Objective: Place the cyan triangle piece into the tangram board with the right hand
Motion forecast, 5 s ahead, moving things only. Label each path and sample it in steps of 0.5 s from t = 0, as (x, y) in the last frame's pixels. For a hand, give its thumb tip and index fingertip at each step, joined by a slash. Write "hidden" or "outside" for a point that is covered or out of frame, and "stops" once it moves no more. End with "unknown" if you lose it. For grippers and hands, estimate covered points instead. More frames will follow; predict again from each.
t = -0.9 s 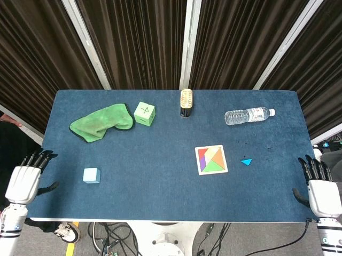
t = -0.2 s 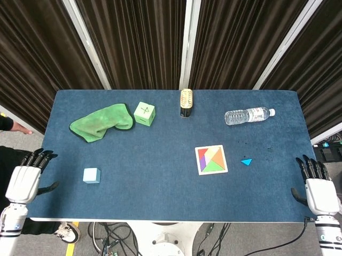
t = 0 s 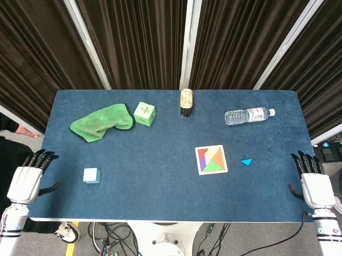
cyan triangle piece: (246, 162) (246, 162) (246, 162) (246, 162) (246, 162) (246, 161) (247, 160) (245, 157) (236, 149) (223, 148) (217, 149)
left robot hand: (59, 183)/(59, 156) (60, 182)/(60, 155) (59, 183)/(58, 156) (58, 182)/(57, 156) (58, 183)/(58, 156) (58, 183)/(58, 157) (58, 184)/(58, 157) (58, 184)/(58, 157) (57, 183)/(56, 157) (54, 183)/(53, 157) (52, 182)/(50, 156)
right robot hand: (290, 184)/(292, 154) (274, 174)/(267, 146) (256, 169)/(248, 141) (248, 167)/(242, 148) (247, 167)/(242, 153) (246, 166)/(243, 155) (247, 165)/(244, 155) (245, 162)/(242, 153) (236, 154)/(234, 144) (225, 153)/(221, 144) (218, 154)/(215, 145)
human hand: (32, 133)/(37, 137) (28, 130)/(33, 135) (33, 133)/(39, 137) (28, 138)/(32, 145) (12, 122)/(10, 127) outside outside (18, 129)/(16, 143) outside (22, 126)/(21, 133) (20, 128)/(15, 141)

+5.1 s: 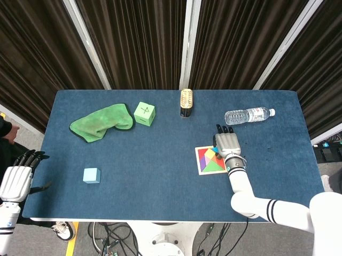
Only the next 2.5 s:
human hand: (19, 128)/(14, 143) outside outside (21, 127)/(18, 139) (16, 124)/(15, 131) outside

